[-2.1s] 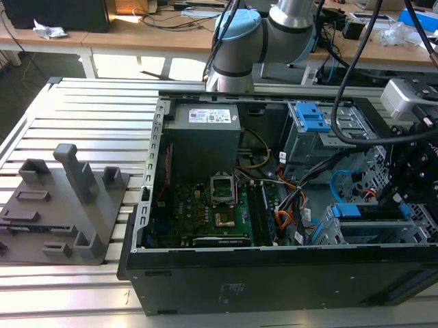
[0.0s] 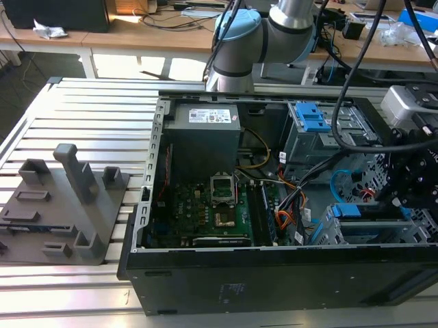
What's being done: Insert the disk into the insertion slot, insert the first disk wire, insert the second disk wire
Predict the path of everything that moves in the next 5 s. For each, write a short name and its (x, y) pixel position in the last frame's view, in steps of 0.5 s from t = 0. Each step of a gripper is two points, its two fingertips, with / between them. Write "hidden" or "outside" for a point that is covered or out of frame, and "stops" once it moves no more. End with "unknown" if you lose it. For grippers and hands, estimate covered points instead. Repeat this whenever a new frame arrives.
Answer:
gripper: (384, 198)/(388, 206) (394, 186)/(398, 195) (399, 186)/(399, 186) (402, 182)/(403, 182) (403, 182)/(403, 182) (403, 182)/(403, 182) (396, 182)/(396, 182) (379, 183)/(379, 183) (365, 179)/(365, 179) (356, 168)/(357, 168) (355, 168)/(355, 168)

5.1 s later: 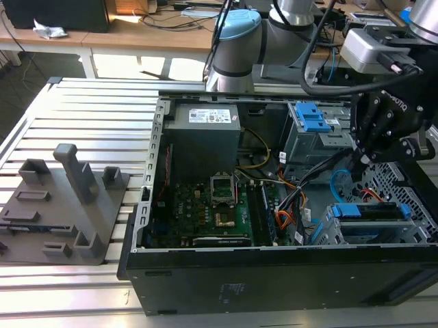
gripper: (355, 168)/(355, 168) (355, 169)/(355, 170) (354, 168)/(357, 172) (349, 163)/(362, 176) (353, 160)/(365, 173) (355, 164)/(368, 177) (353, 170)/(366, 182) (354, 173)/(366, 185) (356, 175)/(364, 183) (359, 178)/(362, 181) (359, 178)/(362, 181)

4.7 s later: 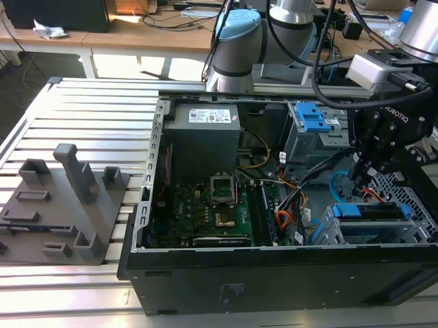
blue SATA data cable: (342, 183) (342, 182) (342, 182) (342, 182) (342, 182) (344, 185) (346, 187) (348, 189) (351, 189) stops
gripper: (359, 178)/(362, 181) (358, 178)/(361, 181) (357, 178)/(360, 181) (357, 177)/(360, 181) (356, 178)/(358, 181) (353, 181)/(356, 184) (358, 187)/(361, 190) (369, 196)/(372, 199) (374, 196)/(377, 200) (377, 200)/(379, 204) (376, 203)/(379, 206)

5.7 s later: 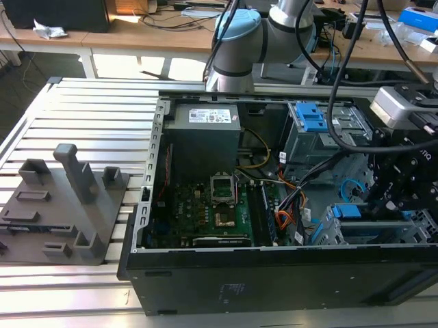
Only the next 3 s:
gripper: (375, 203)/(378, 207) (377, 194)/(386, 206) (381, 189)/(390, 200) (383, 187)/(392, 198) (387, 192)/(387, 192) (387, 192)/(387, 192) (392, 186)/(393, 186)

